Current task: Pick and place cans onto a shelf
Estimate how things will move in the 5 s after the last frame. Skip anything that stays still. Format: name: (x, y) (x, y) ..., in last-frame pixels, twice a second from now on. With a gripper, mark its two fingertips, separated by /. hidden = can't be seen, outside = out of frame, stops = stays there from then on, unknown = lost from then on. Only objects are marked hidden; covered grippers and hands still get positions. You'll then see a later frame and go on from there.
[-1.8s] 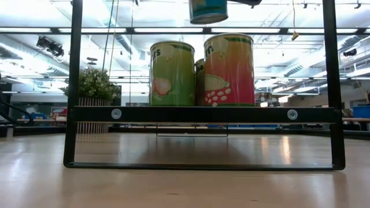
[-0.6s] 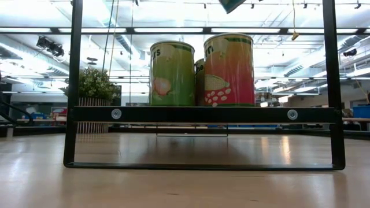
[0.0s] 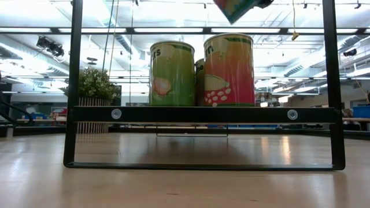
blue tomato can: (236, 0) (251, 0) (263, 0) (260, 0) (258, 0) (267, 31) (262, 51) (266, 45) (261, 47) (259, 45) (256, 53)
red corn can: (229, 73) (229, 73) (229, 73) (229, 73) (229, 73) (229, 73) (227, 73) (213, 70) (213, 70) (201, 67) (198, 66)
robot's left gripper: outside outside outside outside outside outside outside outside outside (186, 15)/(183, 3) (182, 22)/(177, 9)
robot's right gripper: outside/(226, 1) outside outside outside outside (261, 43)/(258, 50) (258, 58)/(253, 67) (264, 52)/(250, 65) (258, 57)/(249, 66) (260, 44)/(247, 53) (250, 83)/(243, 87)

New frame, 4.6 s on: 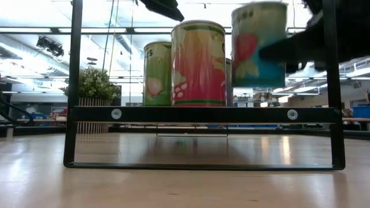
blue tomato can: (258, 45) (255, 55) (251, 64) (248, 73) (247, 73) (246, 74) (242, 75) (236, 77) stops
robot's left gripper: (183, 20)/(178, 7) (182, 22)/(177, 9) (181, 22)/(176, 9) (181, 22)/(177, 9) (181, 24)/(178, 10) (166, 36)/(159, 26) (150, 58)/(139, 51) (162, 51)/(154, 45) (143, 44)/(126, 33) (124, 41)/(109, 23) (112, 44)/(100, 25)
robot's right gripper: (256, 53)/(245, 61) (248, 84)/(240, 90) (251, 84)/(239, 88) (244, 62)/(236, 70) (241, 38)/(235, 49) (278, 32)/(262, 39) (259, 70)/(252, 68) (250, 63)/(245, 65) (272, 36)/(263, 46) (284, 32)/(272, 47) (287, 29)/(275, 43)

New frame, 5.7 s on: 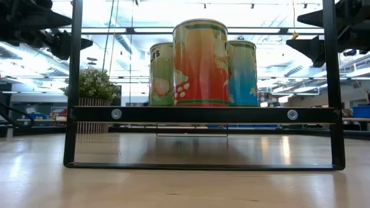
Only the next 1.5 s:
robot's left gripper: (93, 43)/(73, 22) (84, 43)/(46, 18) stops
robot's right gripper: (296, 21)/(286, 43) (296, 12)/(287, 37) stops

